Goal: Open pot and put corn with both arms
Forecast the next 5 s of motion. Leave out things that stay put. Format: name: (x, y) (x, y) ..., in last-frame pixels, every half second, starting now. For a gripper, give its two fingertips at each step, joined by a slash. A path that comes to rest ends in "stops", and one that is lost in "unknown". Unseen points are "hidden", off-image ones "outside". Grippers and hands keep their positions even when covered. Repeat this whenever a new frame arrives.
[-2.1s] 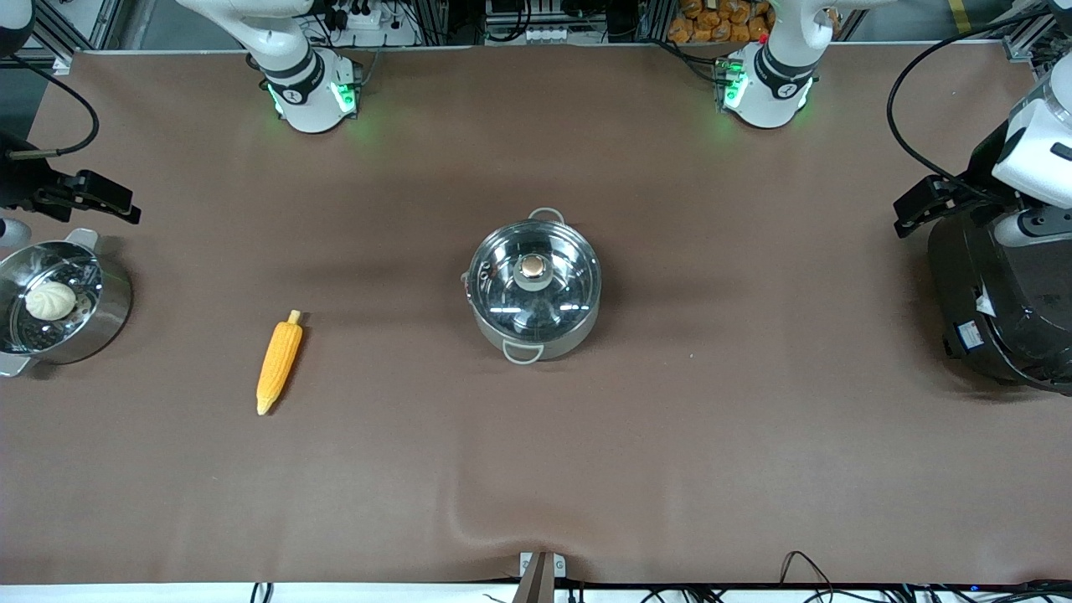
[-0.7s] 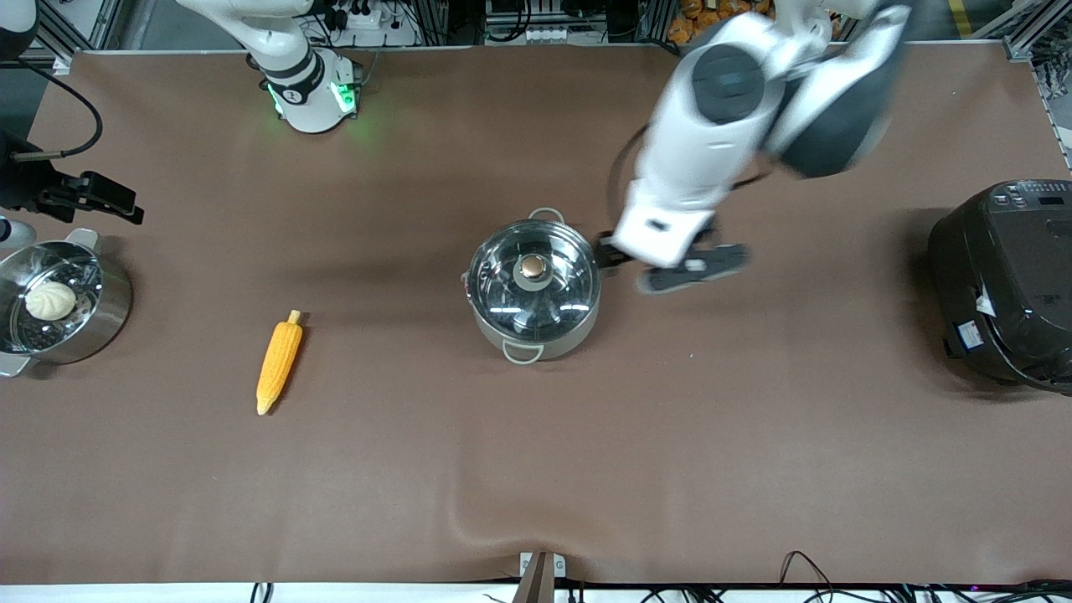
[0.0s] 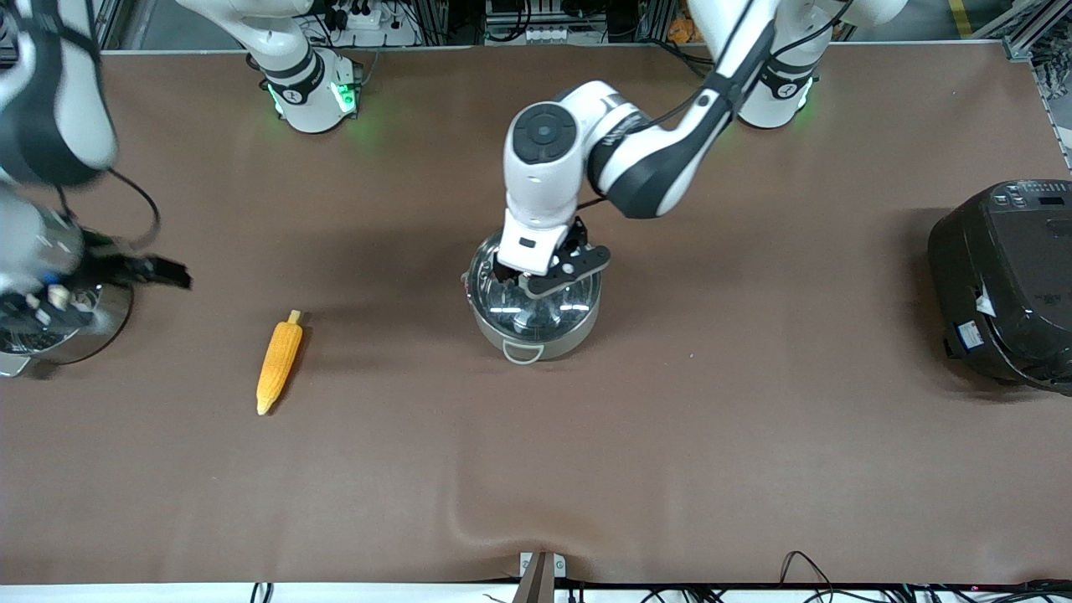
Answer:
yellow corn cob: (278, 362) (278, 362) (278, 362) (277, 359) (275, 355) (277, 353) (283, 351) (300, 347) (343, 334) (381, 323) (386, 323)
glass pot lid with knob: (534, 278) (534, 278) (534, 278) (565, 279) (596, 281) (657, 295) (765, 330) (815, 349) (782, 343) stops
robot's left gripper: (513, 279)/(559, 257) (507, 275)/(553, 256) (513, 276)/(552, 258) (519, 274)/(542, 264) (531, 273)/(556, 262) (674, 282)/(705, 270) (828, 326)/(859, 316) (805, 350)/(830, 343) (776, 342)/(798, 335) (772, 340)/(794, 334) (781, 354)/(812, 345)
robot's right gripper: (133, 284)/(189, 285) (213, 340)/(261, 338) (248, 360)/(291, 358) (266, 364)/(287, 364) (269, 361)/(286, 360) (263, 353)/(280, 351) (270, 352)/(288, 349) (292, 349)/(310, 347) (333, 337)/(352, 337) (366, 325)/(385, 327) (371, 326)/(390, 327)

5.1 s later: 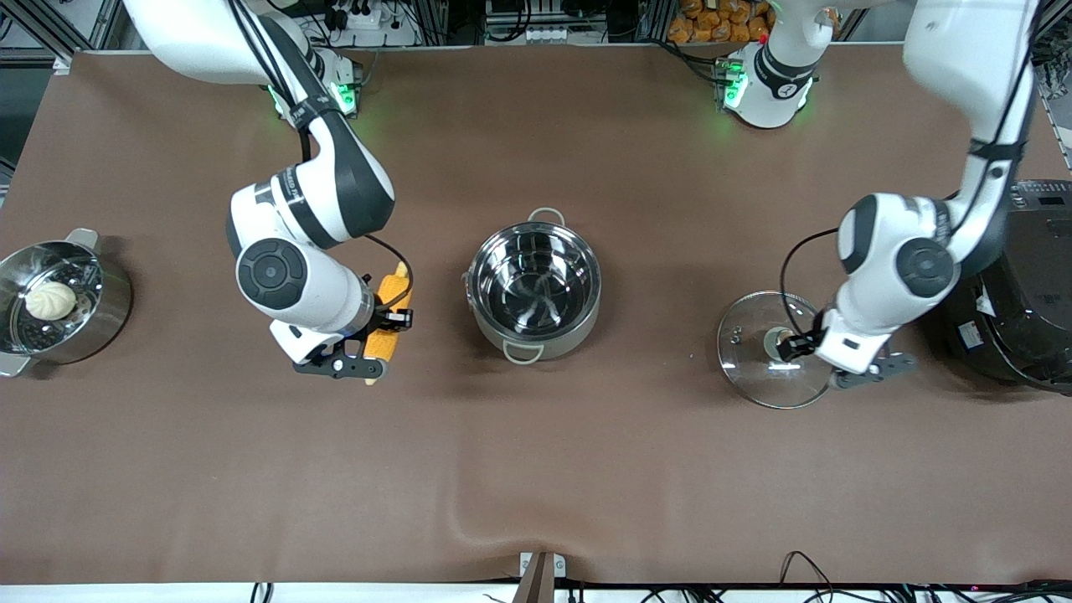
yellow corn cob: (387, 323) (442, 312) (497, 301) (526, 286) stops
robot's left gripper: (788, 359)/(825, 348) (854, 357)/(906, 337) (892, 335)/(949, 312) (922, 299)/(983, 274) (927, 283)/(989, 262) (926, 260)/(989, 239) (902, 259)/(966, 241) (891, 256)/(958, 244) (892, 254)/(961, 245) (897, 254)/(965, 245) (905, 255)/(974, 245)
robot's right gripper: (377, 324)/(396, 326) (432, 307)/(451, 307) (483, 297)/(502, 296) (515, 276)/(532, 273) (521, 279)/(540, 275) (488, 291)/(538, 283) (402, 311)/(457, 301) (273, 354)/(328, 344) (205, 368)/(260, 360) (171, 312)/(230, 303) (126, 270)/(191, 258)

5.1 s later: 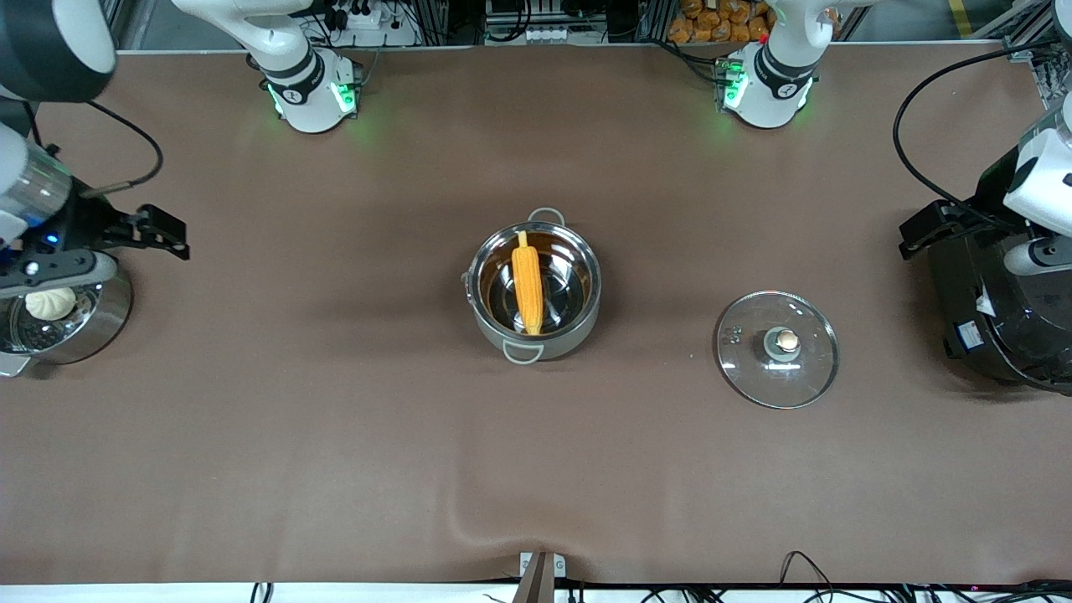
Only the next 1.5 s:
robot's right gripper: (119, 266)/(185, 254) (90, 244)/(159, 232) (82, 235)/(152, 223) unknown

